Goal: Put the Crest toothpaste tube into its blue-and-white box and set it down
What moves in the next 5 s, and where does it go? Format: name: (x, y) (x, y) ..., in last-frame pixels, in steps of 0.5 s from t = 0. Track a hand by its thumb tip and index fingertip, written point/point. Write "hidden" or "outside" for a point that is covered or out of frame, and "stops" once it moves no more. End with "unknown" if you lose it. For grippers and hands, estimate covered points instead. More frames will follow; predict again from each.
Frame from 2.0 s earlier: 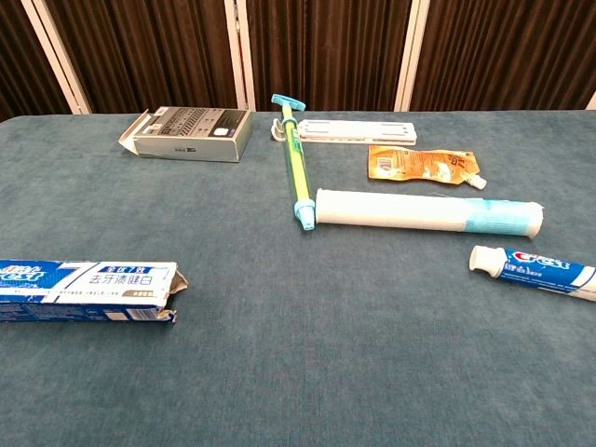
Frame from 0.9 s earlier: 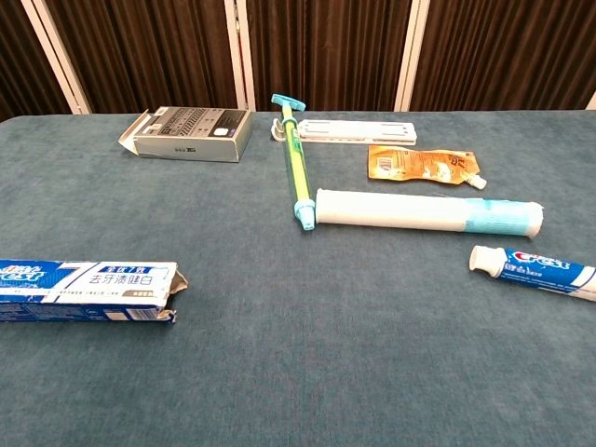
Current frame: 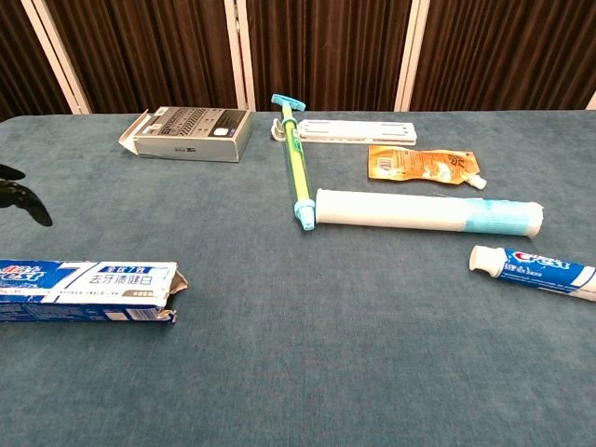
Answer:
blue-and-white Crest box: (76, 291) (76, 291) (76, 291) (76, 291) (76, 291) (73, 289) (68, 277) (61, 259) (50, 210) (46, 121) (45, 89)
left robot hand: (0, 303)/(48, 223) (0, 315)/(19, 232) (0, 320)/(46, 239) (15, 326)/(65, 247) (22, 334)/(68, 260) (28, 325)/(69, 262) (28, 301)/(61, 254) (22, 284)/(50, 236) (9, 240)/(28, 191) (2, 164)/(8, 111) (3, 133)/(0, 81)

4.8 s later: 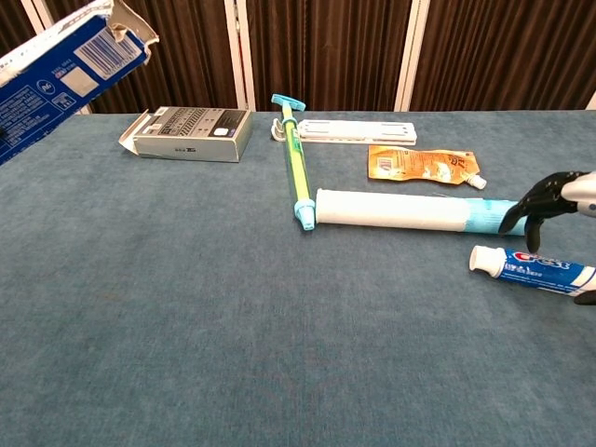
blue-and-white Crest box: (46, 87) (44, 92) (43, 77) (49, 65) (60, 76) (69, 84) (65, 82) (61, 80) (69, 93) (79, 120) (92, 158)
Crest toothpaste tube: (551, 274) (551, 274) (551, 274) (551, 274) (551, 274) (552, 274) (553, 273) (554, 270) (552, 256) (553, 203) (533, 94)
left robot hand: (4, 133)/(0, 80) (1, 134)/(0, 83) (1, 120)/(0, 67) (8, 106)/(0, 53) (18, 113)/(8, 57) (26, 121)/(18, 62) (23, 119)/(14, 60) (18, 118)/(10, 56) (27, 132)/(20, 72) (40, 160)/(39, 103) (54, 199)/(65, 144)
right robot hand: (575, 300)/(533, 250) (590, 287)/(562, 231) (594, 291)/(580, 234) (594, 302)/(584, 246) (594, 304)/(590, 260) (594, 302)/(594, 270) (594, 303)/(594, 273) (594, 299)/(594, 268) (594, 275)/(594, 247) outside (594, 64)/(594, 33)

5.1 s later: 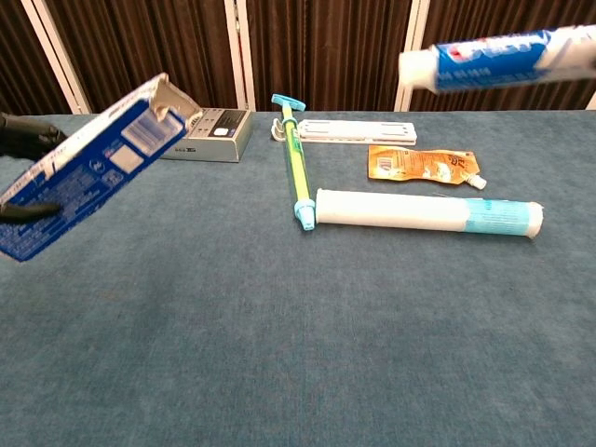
blue-and-white Crest box: (95, 168) (99, 210) (107, 215) (147, 214) (178, 215) (179, 214) (185, 212) (194, 210) (210, 207) (233, 212) (259, 212)
Crest toothpaste tube: (521, 58) (535, 61) (521, 16) (467, 33) (408, 53) (401, 66) (391, 73) (379, 88) (353, 118) (320, 148) (304, 170)
left robot hand: (58, 209)/(72, 155) (64, 244)/(84, 191) (76, 249)/(96, 197) (113, 250)/(134, 198) (142, 254)/(163, 199) (143, 255)/(165, 199) (150, 256)/(171, 198) (159, 256)/(179, 196) (173, 254)/(191, 196) (195, 262)/(213, 203) (219, 267)/(234, 205)
right robot hand: (594, 64)/(594, 33) (594, 55)/(594, 26) outside outside (504, 18)/(509, 1) (487, 41)/(491, 7) (469, 53)/(475, 12) (452, 70)/(463, 22) (422, 106)/(433, 56) (390, 136)/(400, 88) (373, 156)/(382, 108)

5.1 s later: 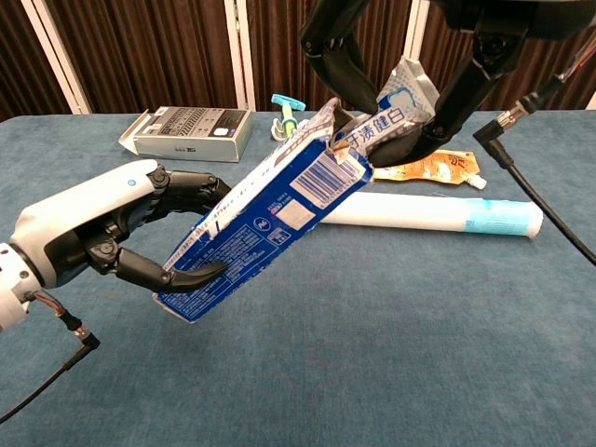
blue-and-white Crest box: (264, 211) (258, 205) (255, 204) (256, 213) (247, 193) (156, 102) hidden (14, 61) (74, 99) (190, 254) (204, 269)
Crest toothpaste tube: (302, 174) (302, 168) (303, 172) (305, 194) (297, 177) (200, 73) hidden hidden hidden hidden hidden
left robot hand: (224, 267)/(238, 205) (218, 257)/(230, 194) (213, 250)/(225, 188) (208, 250)/(222, 191) (195, 229)/(207, 171) (93, 140)/(95, 82) (0, 93)/(0, 19) (0, 123)/(0, 45) (30, 156)/(43, 92) (155, 262)/(180, 222) (174, 274)/(196, 235)
right robot hand: (371, 159)/(379, 112) (369, 144)/(359, 112) (370, 108)/(354, 85) (380, 39)/(367, 24) outside outside outside outside outside outside outside

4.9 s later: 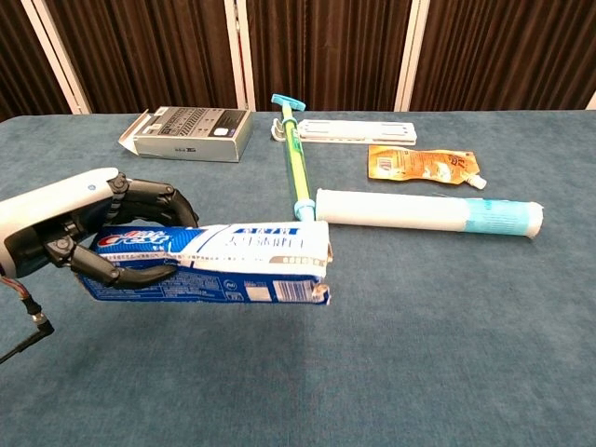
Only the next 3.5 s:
blue-and-white Crest box: (206, 264) (197, 289) (201, 303) stops
left robot hand: (174, 269)/(197, 230) (173, 292)/(194, 256) (174, 310)/(200, 274) (149, 340)/(198, 267) (43, 243)/(87, 174) outside outside outside

